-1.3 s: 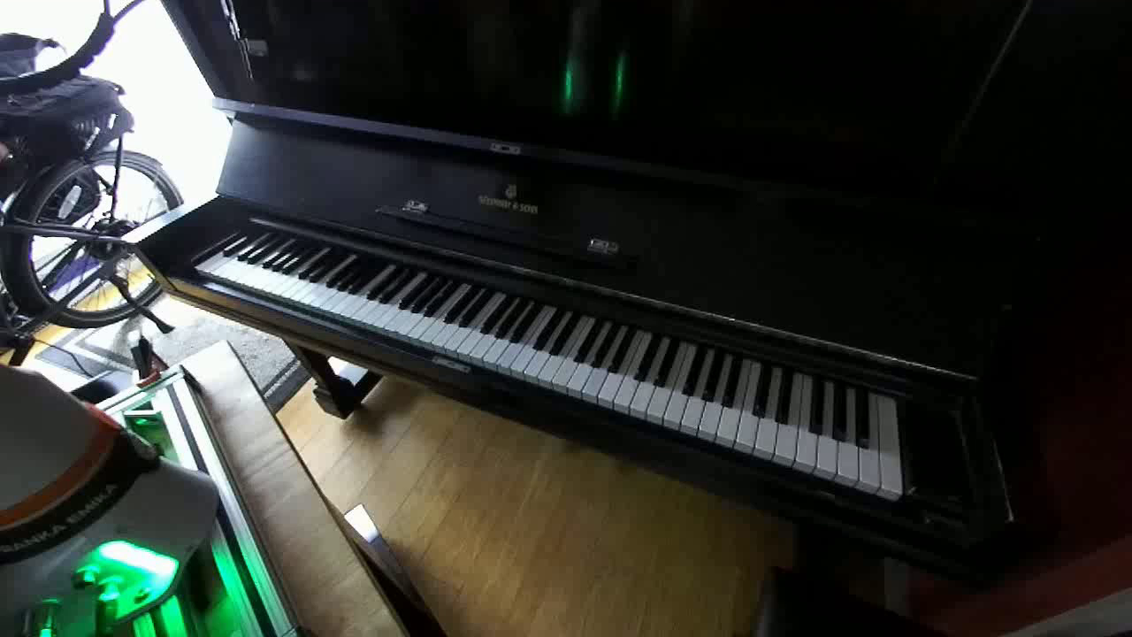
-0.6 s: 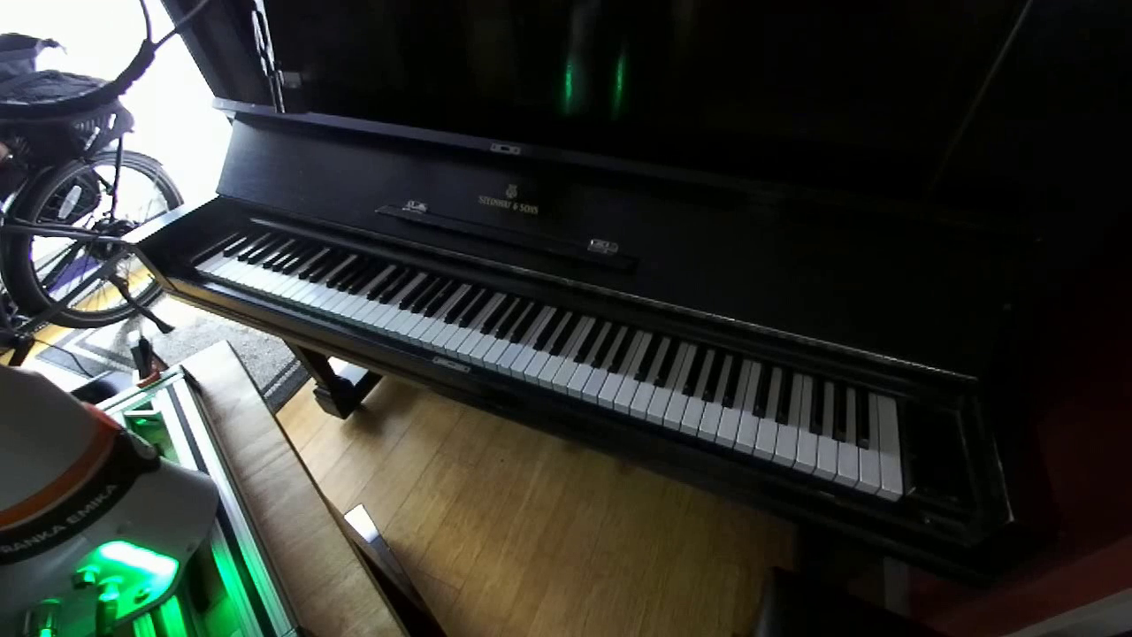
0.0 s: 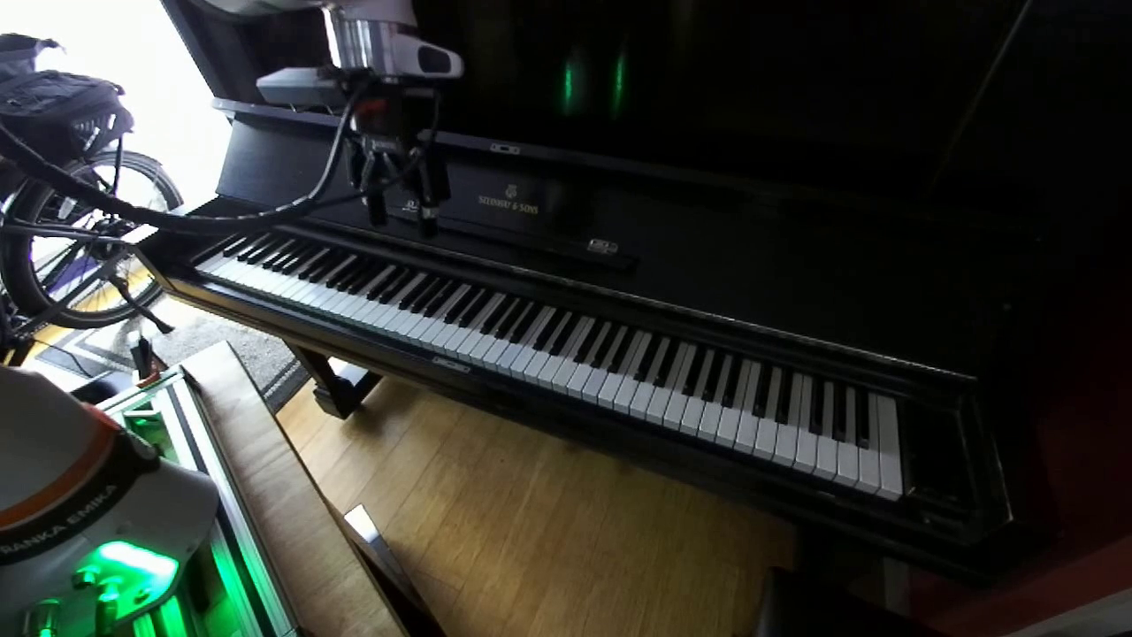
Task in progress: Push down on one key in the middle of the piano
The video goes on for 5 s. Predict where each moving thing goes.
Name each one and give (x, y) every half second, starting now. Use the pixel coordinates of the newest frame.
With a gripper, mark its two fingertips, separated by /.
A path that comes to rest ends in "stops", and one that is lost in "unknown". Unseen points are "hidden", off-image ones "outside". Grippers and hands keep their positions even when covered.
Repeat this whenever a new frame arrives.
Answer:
gripper: (429, 236)/(384, 227) (453, 270)/(401, 258) (459, 273)/(406, 262) (482, 316)/(451, 309) (485, 345)/(485, 345) (509, 359)/(509, 359) (514, 359)/(514, 359) (519, 364)/(518, 364) (527, 363)/(526, 363) (532, 369)/(531, 369) (532, 372)/(531, 372)

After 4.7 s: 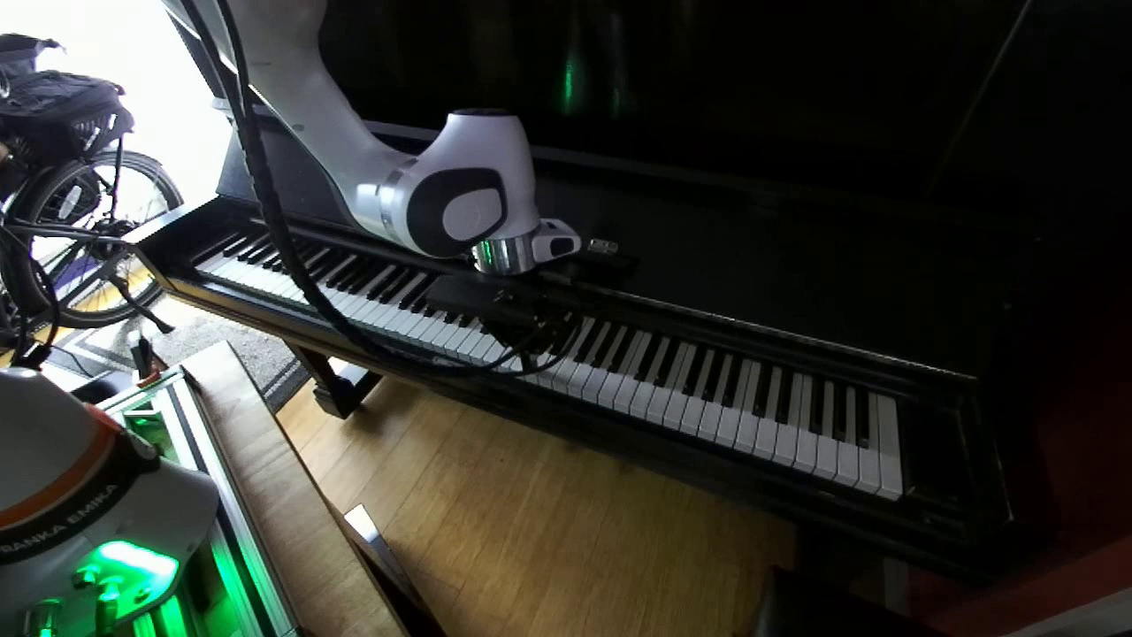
gripper: (532, 370)/(531, 370) (532, 374)/(531, 374) (531, 378)/(530, 378) (531, 378)/(530, 378) (537, 369)/(536, 369) (544, 348)/(542, 348) (557, 333)/(523, 330) (563, 317)/(508, 313) (560, 306)/(505, 302) (551, 287)/(496, 284) (544, 268)/(489, 267)

